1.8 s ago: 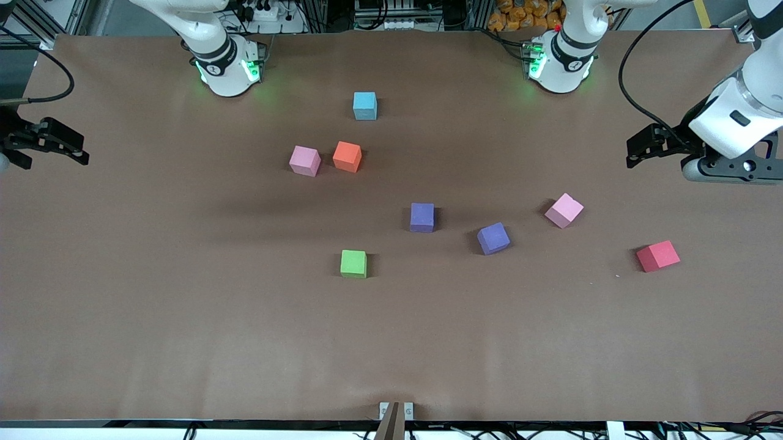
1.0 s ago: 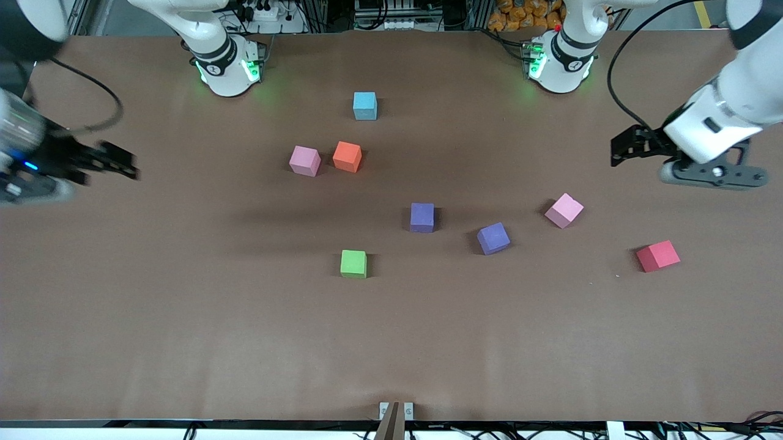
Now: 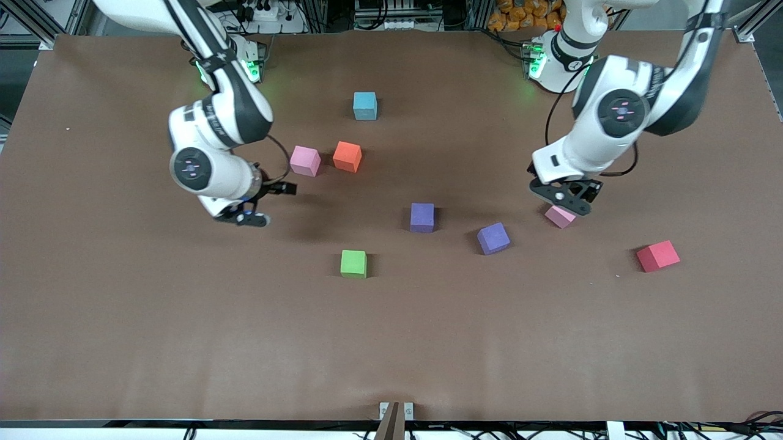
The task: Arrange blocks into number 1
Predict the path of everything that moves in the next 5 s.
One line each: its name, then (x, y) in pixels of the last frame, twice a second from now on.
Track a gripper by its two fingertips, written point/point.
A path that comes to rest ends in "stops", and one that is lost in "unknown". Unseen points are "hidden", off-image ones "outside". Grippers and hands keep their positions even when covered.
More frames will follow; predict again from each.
pink block: (305, 160) (305, 160) (305, 160) (305, 160) (306, 160) (307, 164) (308, 171) (334, 144) (317, 145) (297, 152) (280, 158)
pink block: (564, 210) (564, 210) (564, 210) (564, 211) (563, 211) (531, 198) (481, 178) (433, 154) hidden hidden hidden
robot's left gripper: (537, 181)/(572, 197) (542, 191)/(572, 210) (554, 203)/(584, 221) (552, 206)/(580, 224) (552, 204)/(578, 220) (549, 206)/(568, 215) (469, 175)/(488, 180) (417, 148)/(436, 151) (398, 143)/(417, 145) (385, 134)/(404, 135) (366, 129)/(385, 129)
robot's right gripper: (256, 187)/(288, 191) (275, 165)/(305, 170) (279, 163)/(309, 167) (284, 163)/(312, 168) (294, 162)/(313, 165) (295, 172)/(313, 175) (295, 174)/(314, 173) (322, 139)/(342, 136) (308, 139)/(328, 136) (271, 157)/(290, 153) (266, 160)/(285, 157)

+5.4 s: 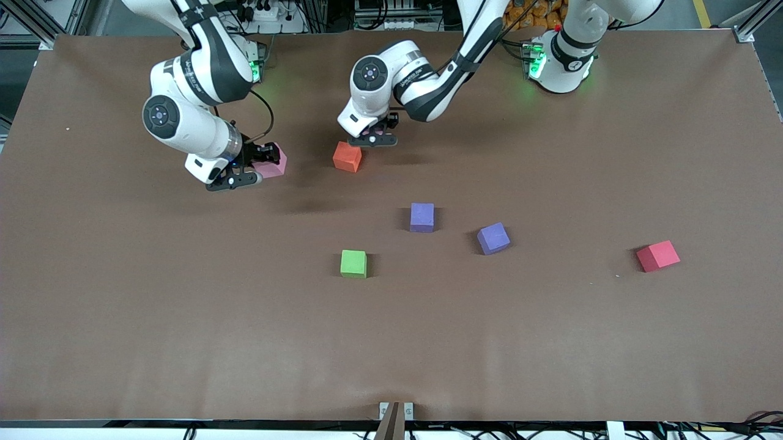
pink block: (270, 161) (269, 161) (269, 161) (269, 161) (269, 161) (269, 161) (269, 162) (267, 164) (241, 173) (225, 179) (220, 180)
robot's left gripper: (361, 129)/(380, 129) (358, 126)/(377, 126) (356, 126)/(374, 126) (355, 127)/(373, 126) (353, 127)/(372, 127) (346, 131)/(375, 128) (340, 142)/(371, 141) (340, 139)/(370, 146) (337, 145)/(367, 152) (330, 148)/(361, 153) (329, 151)/(359, 155)
robot's right gripper: (257, 165)/(276, 161) (256, 165)/(275, 161) (256, 165)/(275, 161) (256, 165)/(275, 161) (256, 165)/(275, 161) (256, 165)/(275, 161) (256, 165)/(276, 161) (255, 166)/(274, 164) (219, 180)/(239, 177) (212, 182)/(233, 179) (206, 183)/(227, 181)

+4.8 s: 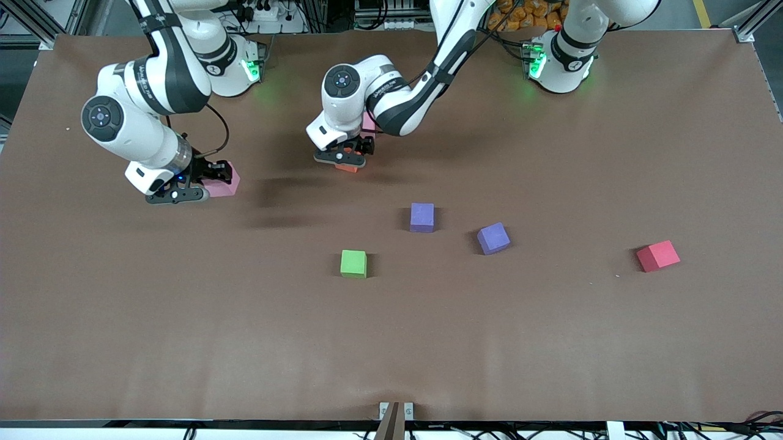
pink block: (220, 180) (218, 180) (217, 181) (225, 180) (235, 180) (244, 179) (250, 177) (257, 175) stops
robot's left gripper: (329, 151)/(360, 155) (327, 153)/(357, 157) (328, 152)/(357, 158) (332, 155)/(352, 159) (340, 154)/(359, 158) (348, 158)/(366, 161) (349, 156)/(367, 158) (350, 157)/(368, 159) (349, 155)/(367, 155) stops
robot's right gripper: (207, 182)/(228, 181) (202, 183)/(222, 182) (202, 183)/(223, 182) (203, 183)/(223, 182) (216, 184)/(236, 182) (233, 182)/(253, 179) (244, 179)/(264, 175) stops

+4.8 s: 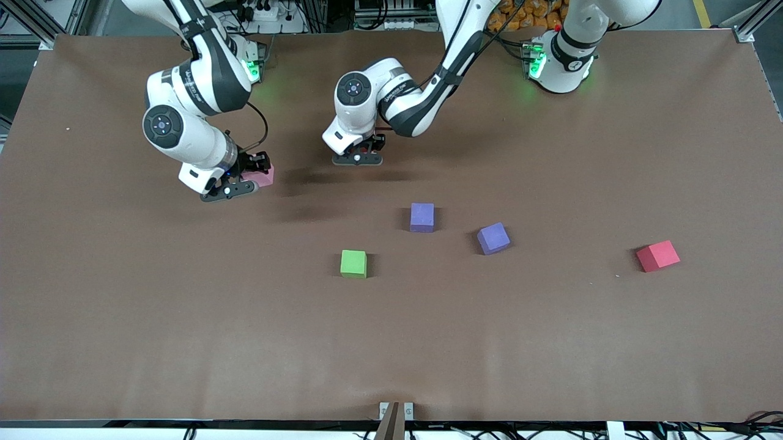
pink block: (258, 174) (258, 174) (262, 174) (303, 178) (340, 184) (355, 183) (359, 176) (360, 173) (361, 169) stops
robot's left gripper: (350, 151)/(367, 151) (344, 149)/(372, 150) (339, 143)/(372, 144) (389, 158)/(428, 155) (474, 178)/(516, 178) (512, 187)/(556, 188) (537, 177)/(582, 177) (566, 181)/(612, 180) (566, 178)/(612, 176) (564, 176)/(610, 175) (585, 174)/(632, 172)
robot's right gripper: (245, 175)/(265, 171) (245, 175)/(265, 170) (247, 175)/(267, 171) (275, 180)/(295, 175) (326, 186)/(346, 185) (341, 185)/(360, 186) (348, 175)/(367, 176) (347, 173)/(366, 174) (349, 170)/(367, 171) (349, 167)/(368, 168) (345, 165)/(376, 166)

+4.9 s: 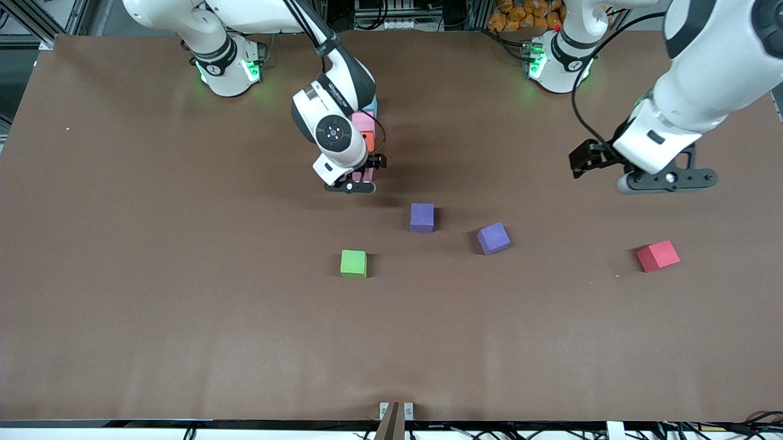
green block: (354, 264) (354, 264) (354, 264) (354, 264) (354, 264) (354, 264) (354, 262) (351, 240) (353, 213) (359, 192) (359, 182)
robot's left gripper: (578, 174)/(625, 172) (634, 171)/(683, 173) (640, 171)/(690, 172) (638, 171)/(688, 173) (639, 171)/(688, 172) (641, 170)/(691, 172) (642, 169)/(692, 170) (636, 166)/(687, 168) stops
robot's right gripper: (345, 165)/(375, 166) (324, 183)/(357, 181) (318, 233)/(352, 236) (326, 263)/(359, 268) (334, 261)/(366, 264) (339, 261)/(370, 264) (343, 262)/(364, 264) (339, 236)/(361, 237) (344, 201)/(365, 200) (347, 188)/(367, 187) (347, 181)/(368, 178)

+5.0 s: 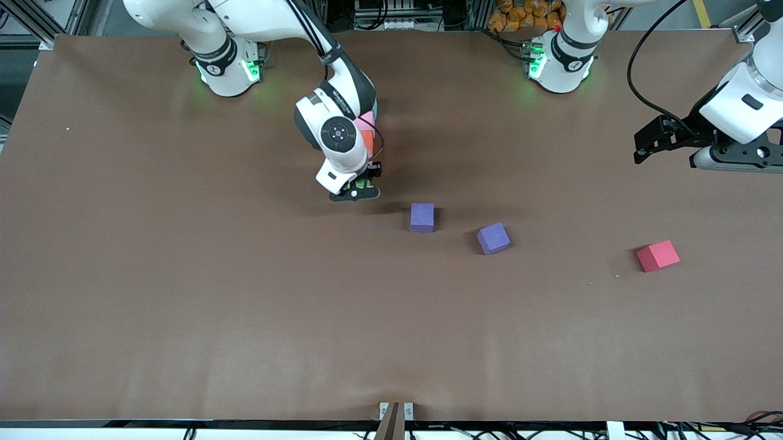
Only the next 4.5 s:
robot's right gripper: (346, 181)/(368, 178) (338, 183)/(369, 180) (295, 207)/(333, 199) (217, 224)/(263, 215) (95, 192)/(147, 192) (42, 165)/(97, 163) (43, 161)/(94, 159) (46, 153)/(96, 151) (45, 147)/(95, 144) (44, 146)/(95, 144)

